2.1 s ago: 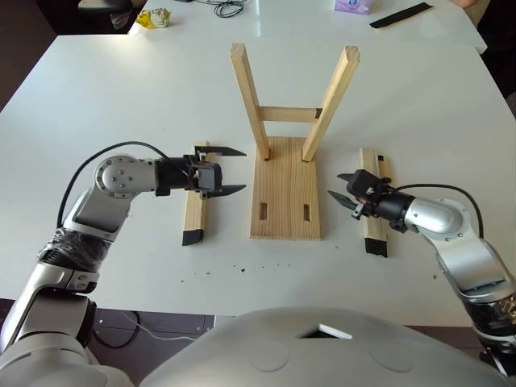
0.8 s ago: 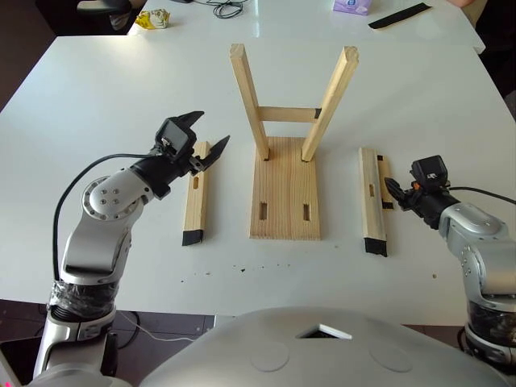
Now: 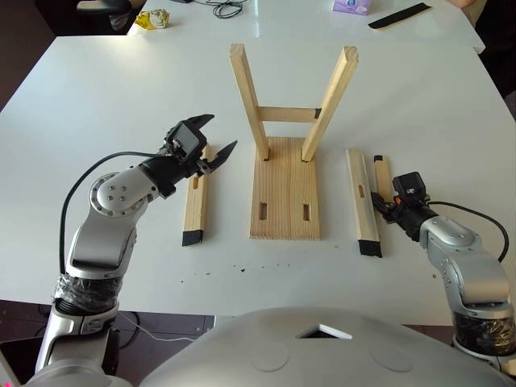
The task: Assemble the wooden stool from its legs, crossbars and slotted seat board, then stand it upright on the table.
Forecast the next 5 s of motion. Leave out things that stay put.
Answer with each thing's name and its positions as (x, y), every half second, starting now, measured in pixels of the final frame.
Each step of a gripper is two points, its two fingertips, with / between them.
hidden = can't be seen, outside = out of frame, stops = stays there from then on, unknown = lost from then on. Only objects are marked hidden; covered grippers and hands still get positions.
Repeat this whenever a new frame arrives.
short wooden crossbar: (383, 181) (379, 180) (387, 172) (416, 55) (364, 44) (311, 84) (294, 129) (296, 136) (296, 141) (290, 143) (258, 144)
left gripper: (214, 115)/(237, 140) (215, 115)/(238, 140) (202, 97)/(227, 122) (151, 35)/(186, 55) (231, 36)/(247, 55) (300, 69)/(311, 97) (321, 101)/(328, 133) (321, 107)/(325, 131) (319, 114)/(322, 133) (311, 119)/(315, 137) (274, 124)/(279, 142)
right gripper: (376, 193)/(371, 193) (388, 190)/(374, 193) (399, 183)/(385, 187) (431, 75)/(412, 85) (383, 60)/(370, 80) (338, 104)/(332, 126) (322, 138)/(317, 161) (324, 144)/(321, 167) (324, 149)/(322, 171) (324, 155)/(324, 179) (331, 167)/(330, 195)

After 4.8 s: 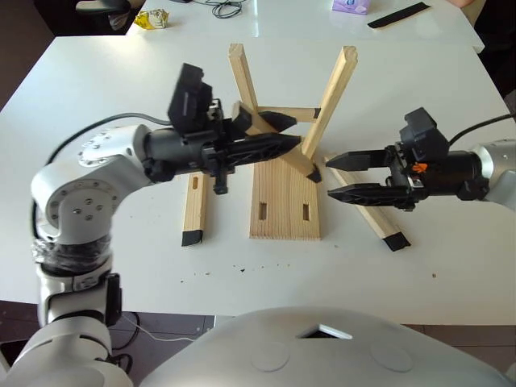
short wooden crossbar: (280, 143) (214, 146) (176, 155) (176, 171) (177, 177) (185, 180) (191, 182) stops
slotted wooden leg with black tip: (196, 193) (196, 193) (197, 193) (196, 196) (197, 200) (203, 202) (206, 206) stops
left gripper: (297, 121)/(302, 139) (230, 131)/(234, 148) (190, 145)/(192, 161) (190, 162)/(191, 177) (192, 169)/(193, 184) (199, 171)/(201, 186) (205, 180)/(208, 197) (204, 179)/(210, 204) (194, 163)/(203, 195) (178, 136)/(190, 168) (195, 124)/(207, 155)
right gripper: (326, 164)/(327, 193) (341, 175)/(335, 198) (349, 182)/(338, 202) (348, 183)/(337, 203) (348, 185)/(338, 205) (348, 189)/(338, 210) (348, 192)/(338, 213) stops

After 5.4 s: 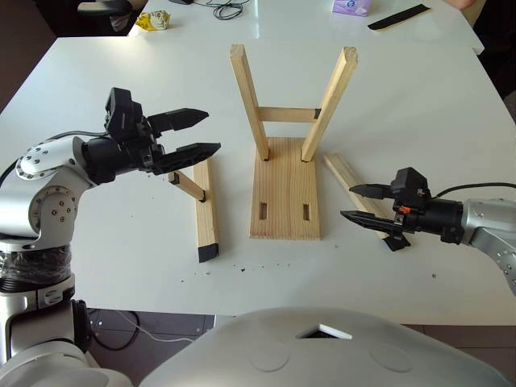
left gripper: (209, 114)/(221, 145) (199, 100)/(211, 131) (213, 147)/(225, 168) (211, 122)/(223, 145) (210, 123)/(221, 144) (209, 124)/(218, 142) (216, 130)/(223, 148) (227, 138)/(234, 158) (220, 112)/(228, 132) (222, 153)/(229, 176) (233, 227)/(239, 251)
right gripper: (349, 189)/(340, 212) (349, 189)/(340, 212) (347, 190)/(339, 213) (347, 189)/(338, 211) (346, 191)/(337, 214) (345, 193)/(337, 217) (345, 195)/(337, 218) (345, 195)/(338, 219) (343, 197)/(335, 221) (344, 200)/(335, 223) (346, 200)/(336, 224)

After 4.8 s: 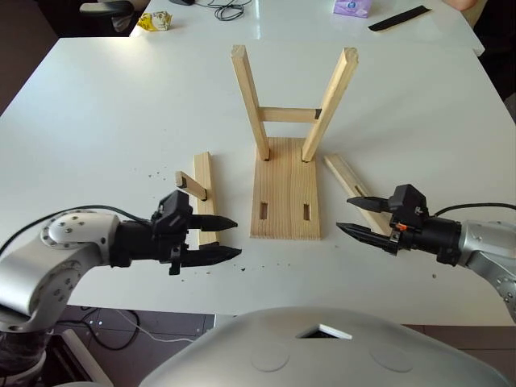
short wooden crossbar: (192, 186) (191, 186) (182, 181) (183, 181) (182, 181) (165, 191) (156, 197) (185, 183) (151, 116) hidden hidden
slotted wooden leg with black tip: (206, 206) (206, 206) (198, 201) (197, 201) (196, 202) (190, 200) (187, 200) (210, 197) (186, 126) hidden (202, 0)
left gripper: (238, 225)/(242, 251) (227, 230)/(234, 252) (203, 229)/(205, 253) (178, 215)/(190, 230) (178, 208)/(198, 218) (180, 212)/(202, 222) (180, 214)/(202, 223) (190, 206)/(206, 214) (166, 142)/(181, 149) (173, 41)/(198, 43) (208, 0)/(239, 0)
right gripper: (347, 201)/(336, 224) (345, 200)/(335, 223) (345, 202)/(335, 224) (350, 208)/(338, 231) (352, 209)/(339, 232) (352, 209)/(339, 232) (352, 208)/(339, 231) (352, 206)/(339, 229) (352, 200)/(339, 222) (378, 121)/(364, 141) (410, 44)/(396, 61)

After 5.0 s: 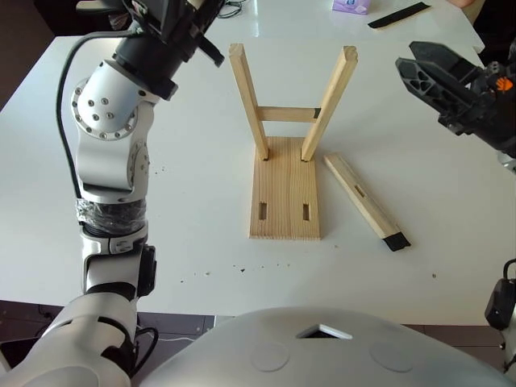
short wooden crossbar: hidden hidden hidden hidden hidden hidden (263, 2) (272, 2) (292, 34) (282, 160) (277, 172)
slotted wooden leg with black tip: (202, 0) (278, 4) (291, 6) (297, 13) (297, 19) (295, 22) (298, 34) (304, 33) (361, 60) (351, 150) (340, 170)
left gripper: (208, 0)/(239, 0) (254, 10)/(277, 30) (262, 23)/(281, 43) (272, 26)/(291, 46) (273, 31)/(290, 51) (271, 36)/(289, 57) (258, 59)/(289, 94) (230, 46)/(277, 98) (216, 53)/(264, 100) (160, 35)/(214, 73) (163, 29)/(215, 72)
right gripper: (410, 44)/(396, 61) (373, 0)/(356, 2) (349, 0)/(332, 0) (315, 0)/(301, 0) (304, 0)/(292, 2) (298, 0)/(286, 4) (299, 3)/(286, 12) (306, 2)/(291, 10) (355, 40)/(339, 65) (324, 154)/(318, 181) (316, 168)/(310, 194)

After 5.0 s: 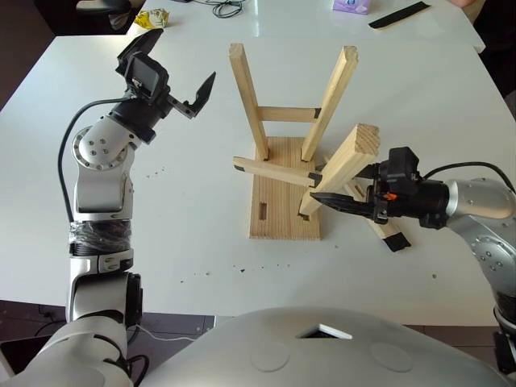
short wooden crossbar: (277, 172) (278, 189) (284, 187) (289, 185) (294, 183) (299, 179) (301, 184) (301, 191) (288, 188) (275, 185) (264, 184)
slotted wooden leg with black tip: (340, 170) (340, 188) (347, 189) (353, 190) (360, 189) (364, 185) (366, 188) (366, 194) (350, 187) (333, 179) (320, 175)
slotted seat board with two legs: (287, 160) (287, 160) (287, 160) (287, 160) (287, 159) (289, 159) (289, 160) (288, 164) (280, 160) (273, 156) (266, 153)
left gripper: (163, 29)/(215, 72) (171, 18)/(222, 65) (174, 21)/(224, 68) (178, 24)/(226, 71) (180, 26)/(227, 73) (179, 26)/(227, 73) (178, 25)/(227, 73) (179, 29)/(228, 76) (180, 35)/(229, 79) (180, 40)/(230, 83) (181, 45)/(231, 85)
right gripper: (316, 168)/(310, 194) (316, 183)/(311, 209) (321, 182)/(316, 208) (325, 182)/(322, 208) (330, 181)/(327, 206) (334, 178)/(331, 204) (336, 181)/(333, 207) (336, 187)/(334, 214) (324, 182)/(322, 208) (311, 176)/(309, 201) (301, 173)/(298, 198)

